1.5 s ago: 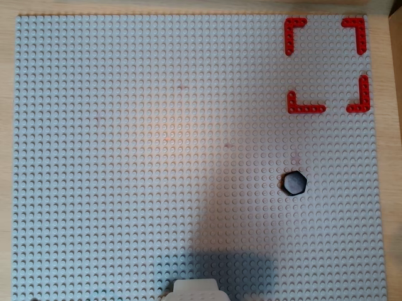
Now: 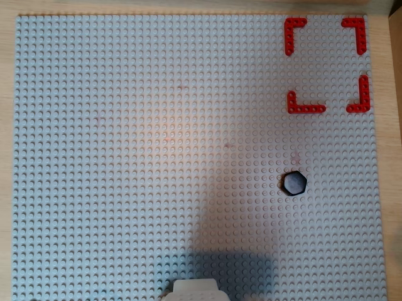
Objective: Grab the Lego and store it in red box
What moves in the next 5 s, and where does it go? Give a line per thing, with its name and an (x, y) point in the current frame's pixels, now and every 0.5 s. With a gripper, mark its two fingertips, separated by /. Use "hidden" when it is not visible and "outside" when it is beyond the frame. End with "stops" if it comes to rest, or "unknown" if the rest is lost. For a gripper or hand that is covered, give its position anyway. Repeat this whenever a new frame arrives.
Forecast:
white robot gripper: outside (177, 271)/(231, 266) (219, 239)/(268, 241) (261, 207)/(304, 216) (303, 176)/(340, 191) (285, 180)/(323, 193) (280, 181)/(317, 194) (284, 180)/(319, 194) (284, 179)/(319, 193) (278, 176)/(314, 189) (279, 175)/(307, 186)

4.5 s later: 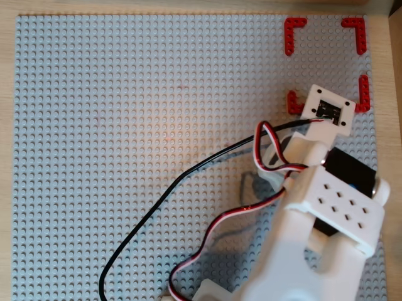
white robot gripper: (278, 176)/(314, 189) (279, 175)/(307, 186) (283, 166)/(308, 175) (293, 142)/(320, 153) (304, 119)/(333, 131) (306, 98)/(336, 111) (304, 79)/(332, 91) (311, 62)/(343, 77) (324, 45)/(364, 67) outside outside

